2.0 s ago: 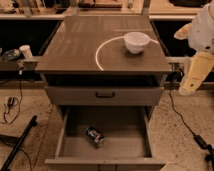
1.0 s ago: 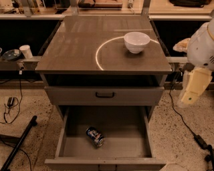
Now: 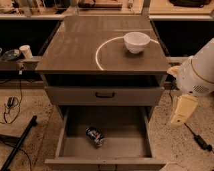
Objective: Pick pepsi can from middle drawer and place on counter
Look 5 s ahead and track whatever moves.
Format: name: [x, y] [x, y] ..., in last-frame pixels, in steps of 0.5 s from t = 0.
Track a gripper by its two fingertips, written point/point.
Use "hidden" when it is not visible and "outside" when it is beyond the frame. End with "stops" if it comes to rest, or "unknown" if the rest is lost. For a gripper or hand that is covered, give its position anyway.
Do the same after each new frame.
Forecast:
robot gripper: [172, 125]/[167, 71] [163, 129]/[159, 77] [153, 134]/[150, 83] [153, 136]/[152, 86] [148, 138]/[149, 90] [143, 141]/[144, 96] [139, 141]/[140, 99] [136, 143]/[137, 103] [132, 145]/[132, 106] [131, 145]/[129, 108] [130, 144]/[125, 110]

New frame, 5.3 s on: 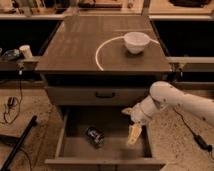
robot gripper: [129, 144]/[122, 111] [131, 146]/[124, 114] [132, 149]/[125, 117] [130, 149]/[123, 117] [126, 148]/[121, 116] [125, 147]/[120, 115] [122, 147]/[117, 115] [118, 147]/[111, 115] [110, 148]/[101, 117] [109, 149]/[101, 117] [109, 151]/[102, 117]

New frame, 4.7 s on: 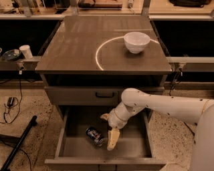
robot gripper: [109, 149]/[101, 117] [108, 150]/[102, 116] [107, 150]/[102, 115] [104, 148]/[99, 114] [101, 149]/[95, 117] [97, 146]/[93, 116] [96, 146]/[93, 116] [95, 147]/[95, 116] [95, 148]/[96, 118] [95, 148]/[96, 118] [95, 149]/[96, 119]

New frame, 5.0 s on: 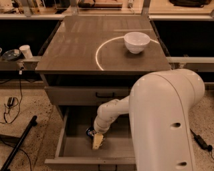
blue pepsi can: [95, 137] [95, 137] [95, 137] [95, 137] [95, 137] [93, 138] [91, 139] [91, 139] [92, 138] [94, 136] [96, 134]
robot gripper: [95, 149]/[96, 119] [94, 151]/[96, 122] [94, 151]/[96, 123] [94, 151]/[96, 125] [94, 151]/[96, 126] [95, 149]/[96, 130] [95, 146]/[97, 134] [95, 146]/[97, 134] [96, 145]/[97, 132] [97, 143]/[98, 130] [99, 142]/[100, 128]

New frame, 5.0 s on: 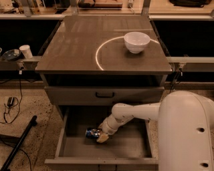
blue pepsi can: [96, 134] [97, 133] [98, 133] [100, 130] [107, 131] [116, 133] [120, 134] [120, 134] [119, 131] [119, 128] [119, 129]
robot gripper: [99, 142]/[100, 128] [99, 141]/[100, 127] [100, 141]/[101, 126] [103, 139]/[104, 123] [111, 139]/[110, 124] [120, 140]/[119, 126] [124, 140]/[122, 126] [125, 140]/[122, 125] [124, 138]/[122, 123] [125, 135]/[122, 120] [125, 136]/[121, 121]

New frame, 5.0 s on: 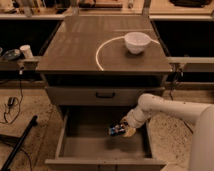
blue pepsi can: [119, 129] [121, 135] [120, 133] [120, 130] [120, 126] [120, 122] [119, 117] [119, 114] [119, 111] [119, 108] [119, 106]
robot gripper: [125, 136]/[121, 121] [127, 142]/[123, 126] [126, 141]/[123, 125] [126, 137]/[123, 121] [126, 134]/[122, 117] [126, 130]/[122, 113] [126, 125]/[122, 108] [126, 122]/[122, 105] [126, 118]/[122, 101] [126, 116]/[122, 98] [125, 114]/[121, 96]

